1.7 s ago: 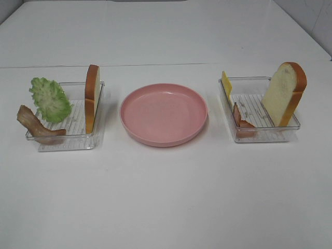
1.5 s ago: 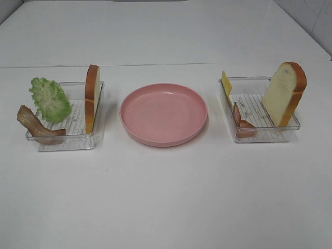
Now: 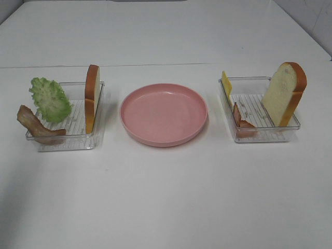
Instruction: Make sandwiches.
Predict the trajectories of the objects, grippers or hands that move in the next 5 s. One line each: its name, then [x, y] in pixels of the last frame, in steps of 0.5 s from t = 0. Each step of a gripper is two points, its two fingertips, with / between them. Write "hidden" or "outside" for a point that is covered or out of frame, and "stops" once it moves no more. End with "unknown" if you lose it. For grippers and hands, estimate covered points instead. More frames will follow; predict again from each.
white bread slice: [92, 99] [92, 99] [92, 99] [92, 99] [91, 101] [89, 103] [82, 75] [110, 58] [148, 79] [173, 101] [175, 105]
left gripper: outside outside outside [64, 82]/[106, 84] [72, 82]/[101, 85] [80, 83]/[95, 86] [70, 52]/[87, 57] [95, 37]/[112, 40] [132, 63]/[147, 62] [156, 87]/[169, 83] [156, 93]/[170, 89]

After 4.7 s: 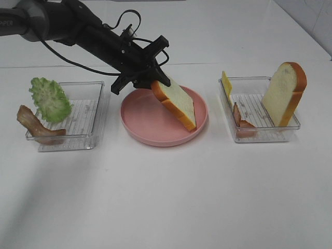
white bread slice: [174, 103] [174, 106] [166, 111] [164, 115] stops
green lettuce leaf: [51, 100] [51, 100] [51, 100] [51, 100] [51, 100] [51, 100] [51, 100] [51, 100] [51, 100] [53, 94] [58, 80]
left gripper: [157, 89]/[170, 86] [154, 95]/[170, 90] [135, 106]/[168, 92] [111, 78]/[146, 72] [67, 48]/[108, 47] [27, 49]/[70, 46] [8, 79]/[50, 76] [18, 84]/[51, 83] [27, 89]/[51, 90] [40, 84]/[53, 86] [55, 68]/[60, 70]

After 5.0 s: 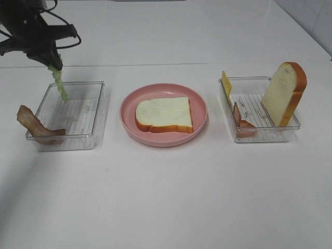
green lettuce leaf: [58, 80] [101, 87] [144, 93] [177, 99] [167, 107] [163, 110] stops
left gripper: [55, 68]/[60, 70] [97, 76]/[102, 76] [139, 83]/[144, 83] [168, 90]/[176, 89] [149, 94]/[174, 89] [116, 70]/[150, 68] [73, 29]/[113, 32] [12, 40]/[42, 41] [2, 73]/[34, 73] [4, 112]/[42, 110] [15, 125]/[42, 125]

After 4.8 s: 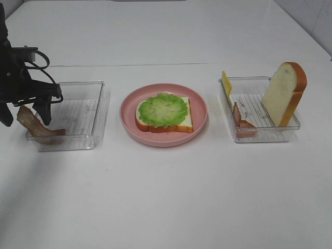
brown bacon strip: [38, 128] [39, 128] [50, 110] [83, 81] [145, 68] [192, 84] [184, 90] [172, 101] [166, 108] stops
left gripper: [9, 126]/[47, 125] [25, 124]/[35, 124] [43, 104]/[47, 104] [81, 73]/[85, 72] [145, 58]/[149, 56] [191, 76]/[194, 73] [175, 85]/[179, 83] [161, 94]/[167, 92] [140, 97]/[162, 94] [93, 77]/[127, 78] outside

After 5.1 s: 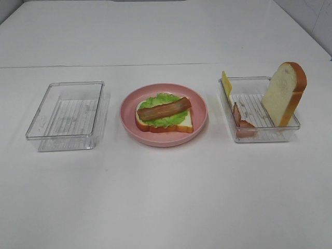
pinkish bacon strip: [242, 123] [242, 123] [242, 123] [242, 123] [242, 123] [242, 123] [242, 123] [242, 123] [242, 119] [241, 108] [222, 67]
right gripper: outside outside outside outside outside [274, 83]/[313, 87] [241, 91]/[273, 92] [233, 103]/[259, 106] [233, 111]/[250, 112] [236, 101]/[241, 102] [220, 59]/[224, 61]

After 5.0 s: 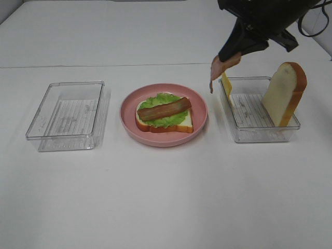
pinkish bacon strip: [222, 67] [158, 72] [153, 83] [154, 94] [167, 105] [169, 107] stops
right gripper: [220, 59]/[224, 61] [155, 60]/[159, 63] [153, 75]/[157, 78] [156, 91]/[161, 94] [165, 93]/[186, 102] [178, 76]/[207, 86] [212, 55]/[245, 59] [224, 57]/[251, 59] [220, 78]/[243, 78] [223, 85]/[237, 85] [229, 88]/[232, 87]

